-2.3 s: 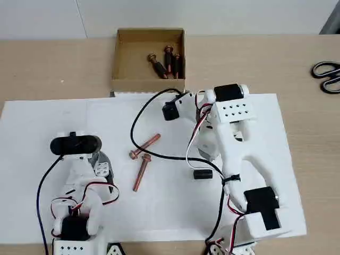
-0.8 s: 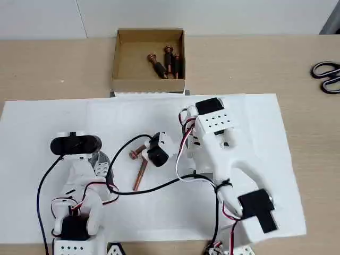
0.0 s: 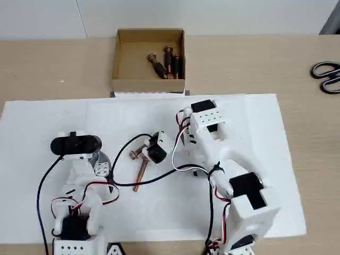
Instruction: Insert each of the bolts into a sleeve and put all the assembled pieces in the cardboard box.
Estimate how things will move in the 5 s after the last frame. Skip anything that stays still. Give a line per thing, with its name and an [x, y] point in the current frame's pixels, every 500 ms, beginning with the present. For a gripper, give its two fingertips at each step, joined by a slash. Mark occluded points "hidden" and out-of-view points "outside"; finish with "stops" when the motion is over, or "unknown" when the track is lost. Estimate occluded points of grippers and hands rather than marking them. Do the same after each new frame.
left gripper: [96, 151]/[100, 151] [96, 151]/[100, 151] [96, 151]/[100, 151] [93, 145]/[97, 144] [92, 146]/[99, 146] [103, 148]/[113, 149] [133, 149]/[143, 152] [137, 154]/[150, 158] [139, 156]/[153, 161] [141, 159]/[155, 164] [141, 163]/[152, 167]
right gripper: [202, 177]/[201, 168] [198, 169]/[196, 160] [222, 149]/[216, 143] [252, 159]/[244, 155] [262, 163]/[254, 159] [268, 164]/[259, 159] [273, 166]/[265, 161] stops

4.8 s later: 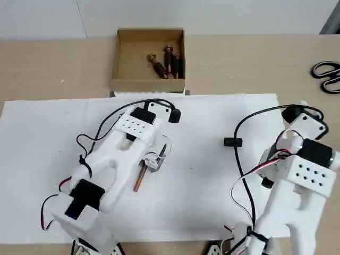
copper bolt: [142, 172] [141, 171] [139, 162] [130, 131] [116, 101] [129, 115] [141, 131] [150, 144] [155, 152] [158, 156] [165, 163]
left gripper: [141, 164]/[154, 167] [141, 163]/[150, 166] [139, 154]/[146, 156] [127, 120]/[135, 121] [111, 92]/[121, 91] [121, 108]/[132, 104] [131, 123]/[142, 120] [140, 137]/[152, 133] [145, 145]/[157, 142] [148, 149]/[159, 146] [155, 156]/[166, 154]
right gripper: [273, 166]/[265, 161] [272, 166]/[264, 160] [265, 160]/[256, 156] [248, 156]/[236, 157] [216, 158]/[206, 163] [195, 161]/[186, 169] [188, 165]/[179, 173] [183, 168]/[174, 177] [179, 171]/[171, 179] [177, 171]/[169, 180] [176, 171]/[167, 179]

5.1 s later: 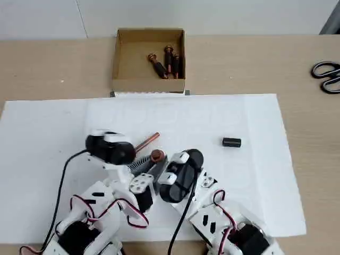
copper bolt: [166, 165] [167, 169] [167, 173] [172, 172] [180, 166] hidden [202, 144] hidden hidden hidden hidden
left gripper: [156, 158]/[167, 156] [155, 155]/[167, 158] [153, 152]/[167, 161] [137, 148]/[148, 158] [117, 146]/[123, 146] [124, 146]/[130, 147] [125, 147]/[130, 148] [125, 147]/[130, 148] [122, 147]/[127, 148] [119, 146]/[124, 147] [119, 146]/[124, 147]
right gripper: [175, 171]/[167, 179] [174, 171]/[165, 179] [172, 171]/[164, 180] [176, 169]/[168, 177] [188, 161]/[179, 169] [204, 148]/[194, 155] [208, 142]/[198, 148] [186, 84]/[177, 89] [164, 56]/[156, 61] [159, 62]/[152, 67] [160, 67]/[151, 75]

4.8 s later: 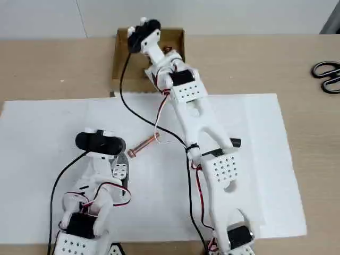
right gripper: [157, 67]/[151, 73] [163, 67]/[150, 78] [168, 71]/[155, 79] [182, 85]/[169, 90] [209, 115]/[197, 113] [225, 136]/[217, 127] [229, 141]/[223, 130] [232, 146]/[229, 132] [232, 147]/[229, 134] [232, 147]/[230, 137] [230, 145]/[228, 136]

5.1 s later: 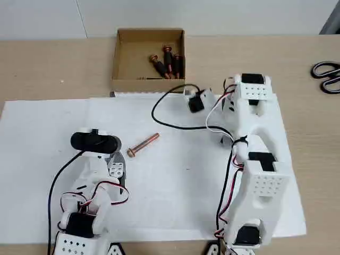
copper bolt: [143, 146] [143, 146] [143, 146] [143, 146] [143, 146] [143, 146] [143, 146] [143, 146] [143, 146] [144, 146] [143, 126]
left gripper: [114, 147]/[120, 147] [114, 147]/[120, 147] [113, 144]/[118, 145] [103, 139]/[108, 140] [106, 125]/[112, 126] [117, 130]/[125, 133] [129, 135]/[139, 142] [133, 138]/[142, 147] [137, 141]/[145, 150] [140, 143]/[146, 149] [140, 124]/[147, 129]
right gripper: [230, 145]/[228, 136] [233, 130]/[226, 124] [261, 154]/[252, 150] [269, 160]/[261, 154] stops

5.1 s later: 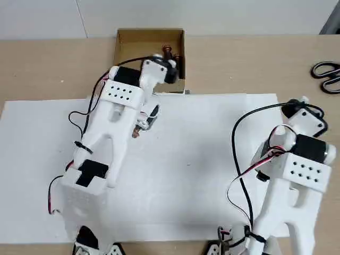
copper bolt: [143, 121] [122, 119] [115, 122] [117, 126] [120, 130] stops
left gripper: [140, 120]/[147, 124] [120, 121]/[127, 120] [116, 127]/[121, 120] [116, 128]/[121, 118] [113, 129]/[125, 109] [107, 124]/[120, 121] [100, 119]/[115, 133] [102, 119]/[112, 136] [106, 120]/[112, 139] [114, 121]/[118, 140] [121, 123]/[123, 142]

